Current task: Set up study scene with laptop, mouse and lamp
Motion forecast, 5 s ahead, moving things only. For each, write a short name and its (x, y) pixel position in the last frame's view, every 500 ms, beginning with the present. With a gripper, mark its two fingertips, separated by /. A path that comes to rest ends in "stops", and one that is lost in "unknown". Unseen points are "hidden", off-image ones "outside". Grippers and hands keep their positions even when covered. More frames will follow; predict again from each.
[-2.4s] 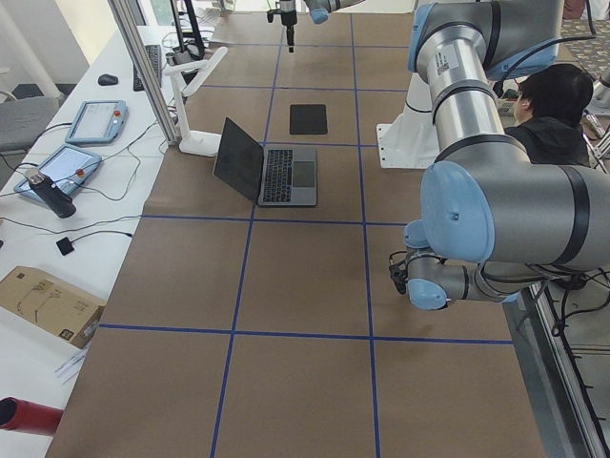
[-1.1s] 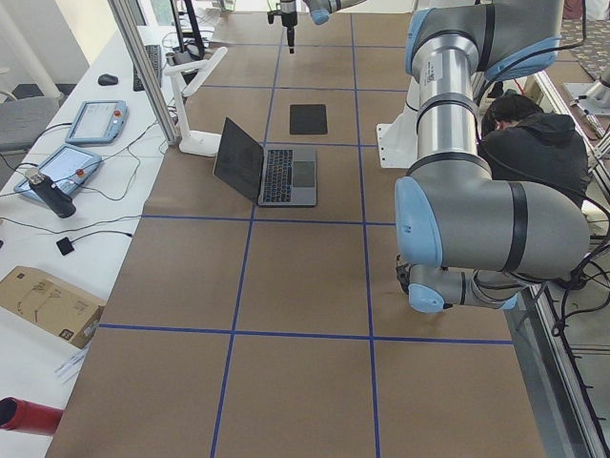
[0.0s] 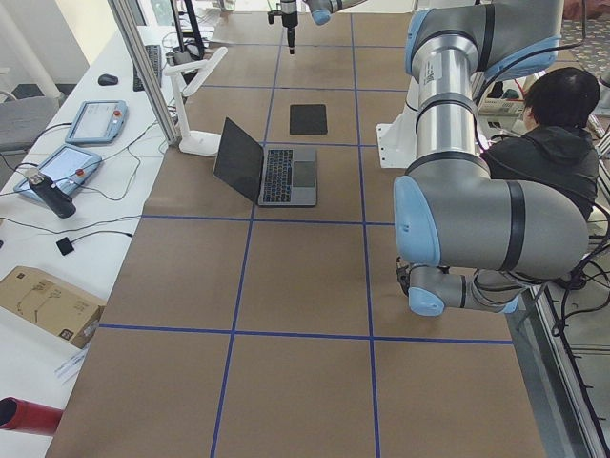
white computer mouse: hidden hidden hidden hidden hidden (344, 127) (325, 111) (317, 112) (309, 114) stops
robot's left gripper: (445, 302)/(438, 286) (446, 291)/(439, 274) (439, 257)/(431, 242) (402, 208)/(394, 195) (370, 160)/(363, 149) (349, 134)/(343, 125) (330, 118)/(326, 109) (318, 115)/(316, 107) (311, 122)/(310, 114) stops

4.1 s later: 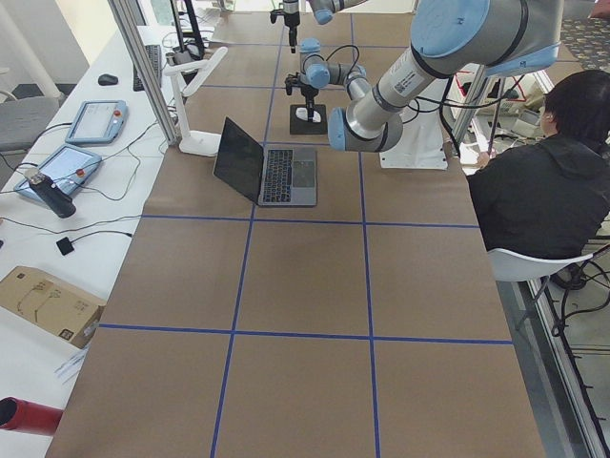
robot's left gripper: (310, 123)/(310, 114) (310, 121)/(310, 113) (310, 123)/(311, 114) (309, 121)/(311, 109) (298, 118)/(299, 105) (288, 145)/(291, 130) (274, 204)/(281, 183) (266, 303)/(274, 272) (276, 364)/(279, 328) (266, 355)/(268, 319) (263, 337)/(265, 302)
robot's right gripper: (295, 53)/(296, 46) (295, 54)/(297, 46) (295, 54)/(297, 46) (295, 53)/(297, 46) (293, 51)/(295, 44) (291, 49)/(294, 41) (289, 44)/(293, 35) (292, 38)/(296, 29) (297, 29)/(301, 22) (298, 20)/(303, 15) (303, 14)/(308, 8)

